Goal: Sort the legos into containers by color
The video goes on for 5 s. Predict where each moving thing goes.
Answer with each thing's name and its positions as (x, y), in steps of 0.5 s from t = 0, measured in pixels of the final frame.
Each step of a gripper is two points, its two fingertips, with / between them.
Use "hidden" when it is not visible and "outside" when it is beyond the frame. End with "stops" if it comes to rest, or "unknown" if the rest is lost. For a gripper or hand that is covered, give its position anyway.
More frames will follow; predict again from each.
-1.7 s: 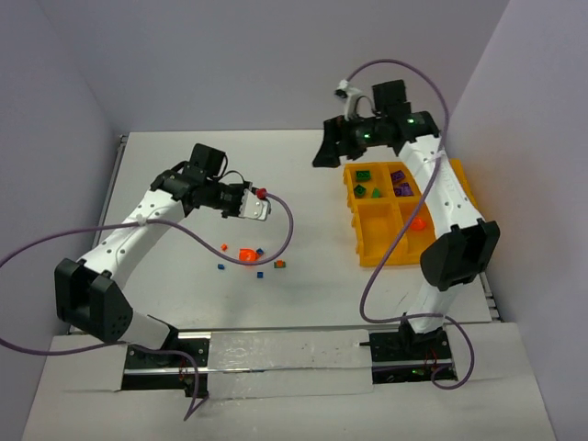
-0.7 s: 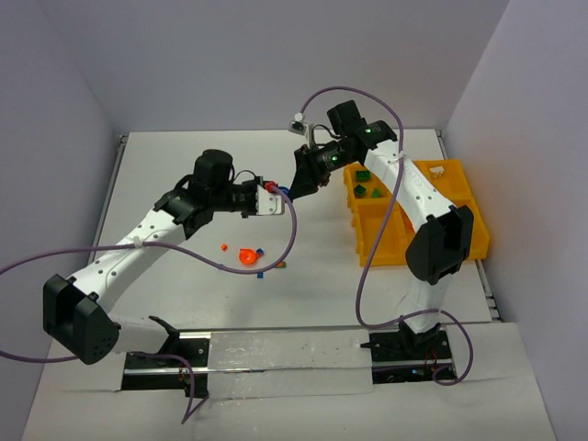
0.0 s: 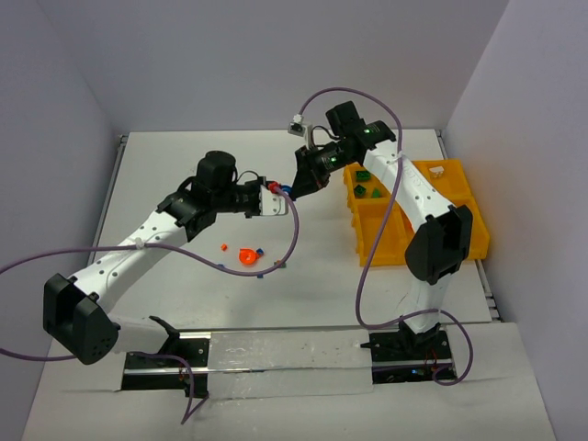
round blue lego piece: (287, 193) (295, 192) (335, 192) (377, 205) (381, 212) (373, 228) (370, 238) stops
small green lego: hidden hidden hidden hidden hidden hidden (259, 163) (257, 154) (254, 144) (252, 135) hidden
robot's left gripper: (285, 195)/(285, 201) (286, 196)/(286, 202) (283, 196)/(284, 203) (282, 195)/(283, 200) (278, 187)/(280, 192) (275, 185)/(278, 189) (263, 158)/(266, 159) (245, 133)/(247, 131) (247, 130)/(248, 127) (252, 129)/(254, 126) (257, 128)/(258, 124)
robot's right gripper: (289, 197)/(290, 196) (293, 196)/(294, 195) (329, 192)/(330, 191) (390, 217)/(391, 215) (387, 212)/(389, 211) (377, 218)/(390, 207) (348, 175)/(368, 157) (272, 154)/(292, 142) (252, 143)/(272, 136) (249, 142)/(267, 137) (254, 137)/(258, 135)

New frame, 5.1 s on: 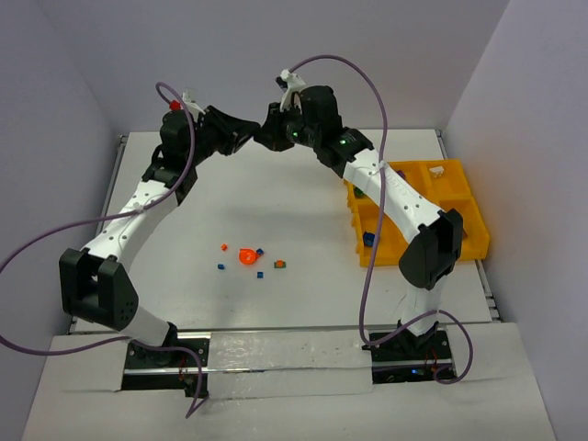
round orange lego piece: (247, 256) (247, 256) (247, 256) (247, 256) (247, 256) (247, 256) (247, 257) (248, 257) (248, 258) (247, 224) (258, 199)
robot's left gripper: (256, 128)/(258, 124) (249, 140)/(262, 120) (228, 136)/(249, 126) (213, 148)/(240, 146) (204, 168)/(231, 172) (220, 196)/(236, 205) (239, 235)/(244, 240) (248, 248)/(250, 252) (250, 254)/(250, 254) (247, 225)/(247, 225) (263, 181)/(263, 181)
robot's right gripper: (256, 136)/(258, 135) (263, 139)/(265, 138) (350, 165)/(352, 164) (362, 182)/(364, 181) (361, 182)/(375, 179) (343, 176)/(361, 167) (332, 185)/(350, 174) (335, 185)/(353, 174) (335, 187)/(354, 175) (326, 181)/(344, 174) (293, 192)/(308, 183)

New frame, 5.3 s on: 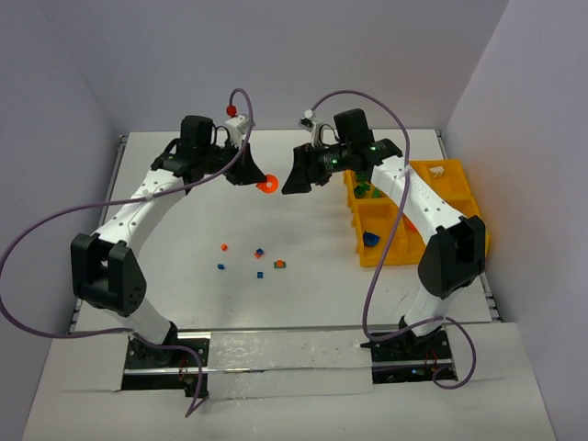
round orange lego piece: (267, 184) (275, 183) (278, 190) (286, 186) (390, 209) (424, 219) (423, 225) (422, 230) stops
robot's left gripper: (266, 178)/(266, 178) (275, 177)/(275, 177) (279, 185)/(279, 185) (272, 167)/(289, 180) (251, 170)/(271, 184) (243, 174)/(265, 187) (232, 176)/(254, 186) (231, 206)/(244, 217) (213, 229)/(222, 234) (212, 240)/(222, 245) (219, 245)/(228, 250)
robot's right gripper: (283, 190)/(296, 183) (278, 185)/(286, 182) (278, 189)/(280, 189) (284, 182)/(285, 181) (404, 195)/(407, 195) (430, 215)/(433, 214) (417, 220)/(432, 213) (392, 191)/(410, 179) (361, 190)/(383, 176) stops

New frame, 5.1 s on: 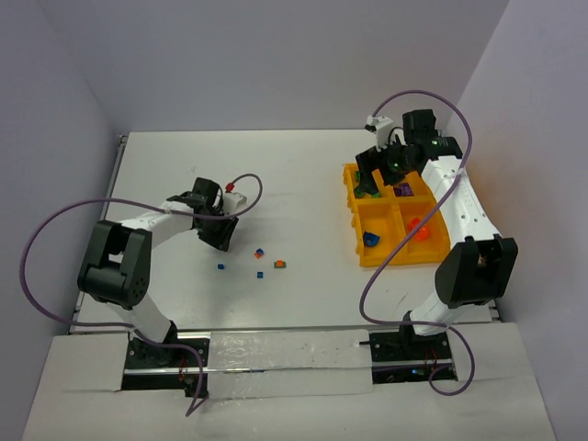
robot's left gripper: (220, 245)/(228, 249) (231, 240)/(233, 241) (264, 188)/(265, 188) (268, 183)/(268, 183) (270, 185)/(270, 185) (270, 186)/(270, 186) (270, 185)/(270, 185) (263, 179)/(265, 181) (230, 166)/(249, 172) (215, 182)/(238, 191) (212, 232)/(226, 246)
robot's right gripper: (360, 189)/(382, 175) (354, 187)/(376, 174) (310, 190)/(324, 165) (279, 207)/(286, 177) (269, 197)/(273, 176) (267, 193)/(270, 179) (266, 189)/(267, 183) (269, 189)/(270, 183) (374, 186)/(378, 182) (420, 226)/(423, 223) (420, 226)/(424, 223)

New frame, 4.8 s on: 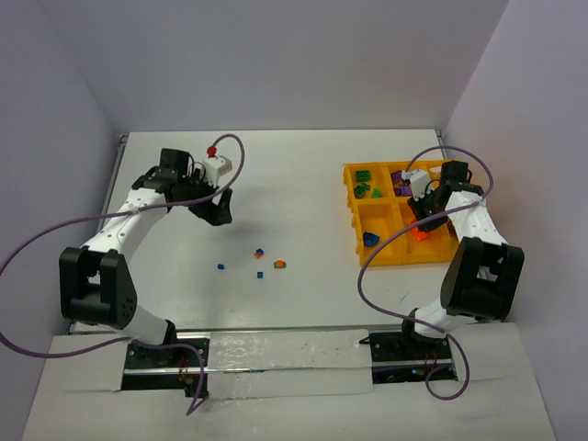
tiny blue lego: (220, 266) (220, 266) (220, 266) (220, 266) (220, 266) (230, 242) (250, 193) (263, 175) (272, 175) stops
robot's left gripper: (213, 207)/(231, 220) (213, 244)/(221, 262) (222, 258)/(222, 271) (223, 261)/(223, 269) (223, 262)/(222, 267) (226, 257)/(225, 260) (254, 185)/(254, 187) (261, 172)/(261, 174) (271, 174)/(272, 176) stops
robot's right gripper: (420, 228)/(424, 226) (412, 230)/(431, 218) (407, 205)/(430, 192) (403, 191)/(428, 179) (402, 191)/(426, 180) (393, 177)/(419, 165) (330, 172)/(349, 151) (291, 163)/(303, 156) (275, 165)/(276, 168) (273, 175)/(272, 177) (272, 175)/(271, 176)

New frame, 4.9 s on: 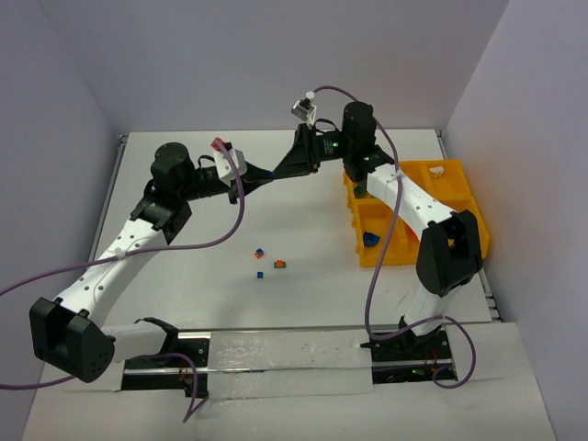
tiny blue lego: (274, 175) (274, 176) (269, 178) (323, 186) (356, 191) hidden (378, 231) (381, 236) stops
robot's left gripper: (272, 175)/(273, 177) (275, 177)/(275, 179) (272, 166)/(280, 192) (259, 162)/(274, 194) (248, 176)/(269, 196) (228, 180)/(251, 192) (220, 187)/(242, 200) (258, 241)/(264, 257) (272, 246)/(275, 263) (277, 249)/(278, 266) (279, 255)/(280, 268)
robot's right gripper: (272, 175)/(271, 176) (271, 177)/(270, 178) (270, 177)/(270, 178) (312, 177)/(313, 178) (374, 207)/(379, 205) (378, 220)/(383, 217) (372, 222)/(388, 212) (361, 205)/(385, 191) (360, 199)/(384, 185) stops

